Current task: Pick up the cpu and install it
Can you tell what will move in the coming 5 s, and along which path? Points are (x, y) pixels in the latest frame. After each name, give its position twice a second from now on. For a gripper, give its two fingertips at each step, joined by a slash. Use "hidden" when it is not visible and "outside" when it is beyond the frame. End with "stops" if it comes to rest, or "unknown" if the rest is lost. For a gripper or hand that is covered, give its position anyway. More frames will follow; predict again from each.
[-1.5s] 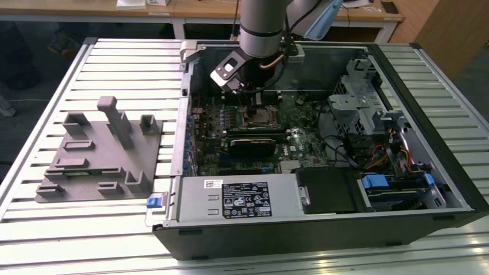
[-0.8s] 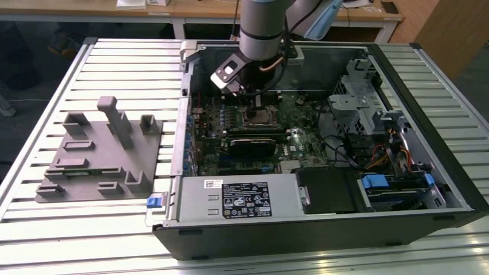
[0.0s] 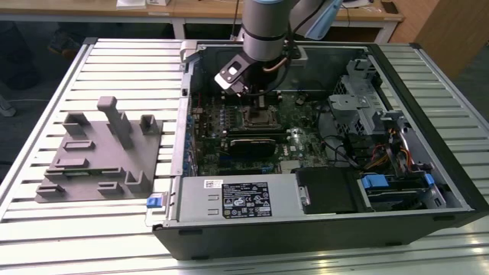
gripper: (254, 118)/(254, 117) (255, 115)/(255, 115) (257, 114)/(257, 114) (261, 114)/(261, 114) (262, 114)/(262, 114) (263, 114)/(263, 114) (263, 113)/(263, 113) (263, 111)/(263, 111) (264, 109)/(264, 109) (264, 106)/(264, 106) (265, 103)/(265, 103)

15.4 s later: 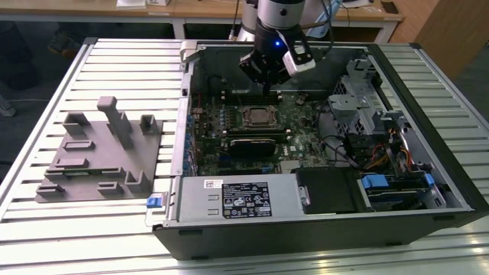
gripper: (265, 97)/(264, 97) (261, 97)/(261, 97) (254, 97)/(253, 97) (250, 97)/(250, 97) (247, 97)/(247, 97) (243, 98)/(242, 98) (238, 97)/(238, 97) (235, 97)/(235, 97) (232, 97)/(232, 97) (231, 95)/(231, 95) (230, 94)/(230, 94)

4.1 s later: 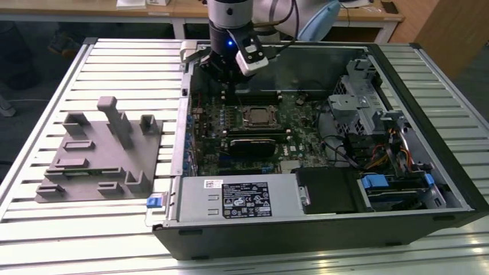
metal CPU socket lever: (239, 99) (240, 98) (240, 98) (241, 98) (241, 97) (244, 97) (247, 98) (251, 99) stops
gripper: (232, 96)/(232, 96) (231, 95)/(231, 95) (230, 93)/(229, 93) (229, 92)/(229, 92) (233, 92)/(233, 92) (239, 92)/(239, 92) (246, 92)/(246, 92) stops

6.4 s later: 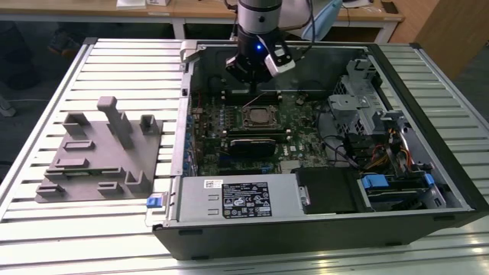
gripper: (252, 94)/(252, 94) (253, 95)/(253, 95) (254, 95)/(254, 95) (256, 96)/(255, 96) (257, 96)/(256, 96) (258, 96)/(258, 96) (259, 97)/(259, 97) (261, 97)/(261, 97) (262, 98)/(262, 98) stops

